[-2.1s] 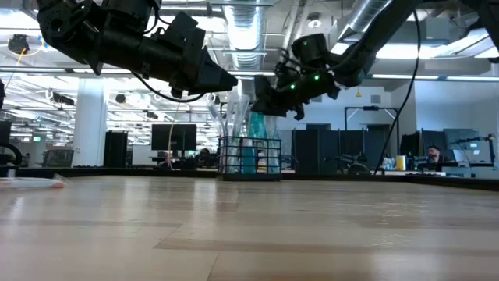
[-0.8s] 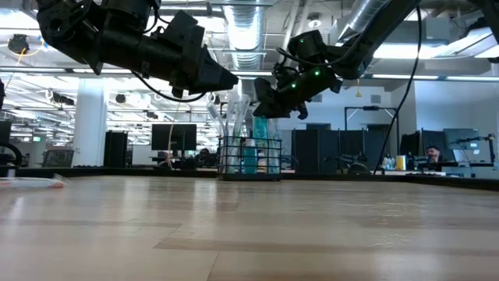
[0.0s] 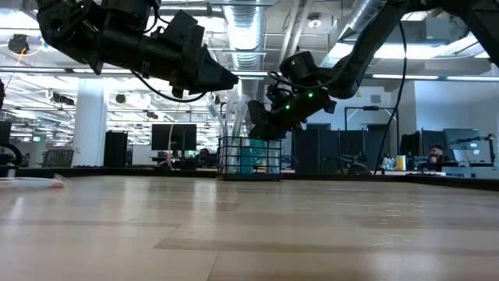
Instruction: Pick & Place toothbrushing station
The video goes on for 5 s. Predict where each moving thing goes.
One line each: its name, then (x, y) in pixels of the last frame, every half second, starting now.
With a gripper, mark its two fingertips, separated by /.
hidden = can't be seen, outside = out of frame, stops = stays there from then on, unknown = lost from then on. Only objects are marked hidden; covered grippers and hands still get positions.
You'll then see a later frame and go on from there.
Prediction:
robot's left gripper: (233, 85)/(237, 81) (233, 85)/(237, 81) (233, 85)/(237, 81) (233, 85)/(237, 81) (233, 86)/(237, 81) (233, 82)/(237, 77) (207, 111)/(210, 104) (114, 116)/(116, 102) outside outside outside
robot's right gripper: (250, 137)/(254, 138) (249, 137)/(254, 139) (247, 136)/(254, 139) (247, 134)/(254, 137) (245, 125)/(252, 128) (256, 118)/(262, 120) (274, 126)/(279, 127) (278, 130)/(282, 132) (280, 118)/(283, 121) (280, 116)/(283, 118) (276, 111)/(279, 114)

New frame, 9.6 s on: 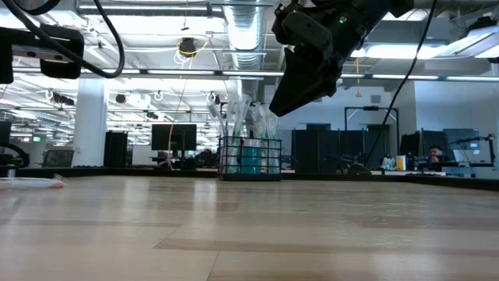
orange and white wrapped toothbrush: (25, 183) (25, 183) (25, 183) (27, 183) (31, 183) (33, 183) (33, 183) (33, 183) (30, 183) (79, 106) (130, 45)
robot's left gripper: outside outside outside outside outside outside outside outside outside outside (110, 44)/(110, 43)
robot's right gripper: (272, 110)/(277, 114) (272, 110)/(277, 114) (272, 110)/(277, 114) (272, 110)/(277, 114) (272, 110)/(277, 114) (270, 108)/(275, 112) (270, 108)/(274, 112) (271, 109)/(274, 112) (271, 109)/(274, 111) (259, 94)/(260, 96) (232, 32)/(231, 32)

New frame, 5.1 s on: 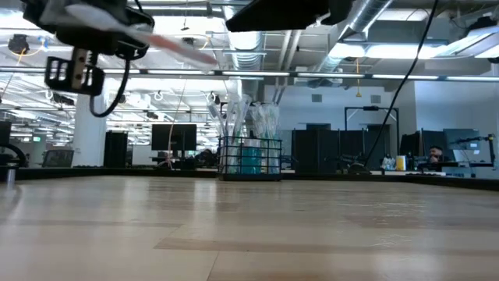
orange and white wrapped toothbrush: (142, 37) (189, 27) (209, 23) (205, 25) (200, 27) (187, 34) (188, 30) (187, 16) (183, 14) (181, 16) (186, 16)
robot's left gripper: (123, 34)/(123, 33) (177, 19)/(177, 18) (195, 15)/(196, 14) (195, 8)/(195, 8) (194, 5)/(194, 5) (193, 2)/(193, 2) outside outside outside outside outside
robot's right gripper: (231, 28)/(229, 28) (229, 17)/(227, 12) (231, 14)/(227, 6) (200, 25)/(198, 11) (200, 18)/(198, 4) (198, 12)/(198, 12) (205, 18)/(205, 18) (215, 4)/(215, 4) (224, 1)/outside outside outside

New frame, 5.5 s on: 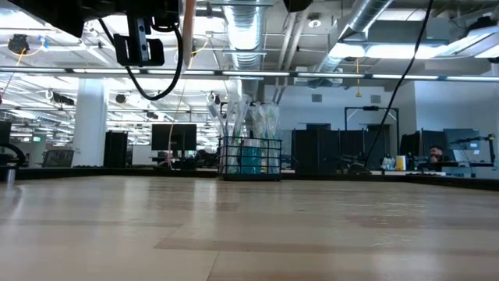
orange and white wrapped toothbrush: (189, 17) (203, 37) (218, 48) (232, 48) (224, 61) (227, 77) (232, 97) (234, 110) (233, 124) (232, 131) (232, 132)
robot's left gripper: outside outside outside (179, 3)/(179, 3) (190, 13)/(190, 13) (194, 19)/(194, 19) stops
robot's right gripper: outside outside outside outside (221, 24)/(221, 24) (223, 54)/(223, 54) (234, 66)/(234, 66) (231, 82)/(231, 82) (231, 96)/(231, 96) (231, 107)/(231, 107) (230, 109)/(231, 110)

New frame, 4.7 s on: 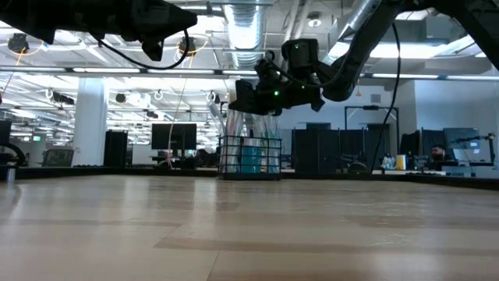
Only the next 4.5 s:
robot's left gripper: (196, 21)/(196, 21) (196, 21)/(196, 21) (196, 21)/(196, 21) (196, 21)/(196, 21) (196, 21)/(196, 21) (198, 24)/(198, 24) (195, 40)/(195, 39) (164, 36)/(164, 36) (152, 63)/(152, 63) (145, 40)/(145, 39)
robot's right gripper: (230, 108)/(231, 108) (229, 110)/(232, 111) (227, 113)/(230, 113) (225, 114)/(231, 116) (225, 96)/(234, 98) (231, 61)/(238, 65) (252, 38)/(254, 42) (300, 26)/(300, 30) (344, 39)/(343, 43) (375, 48)/(374, 52)

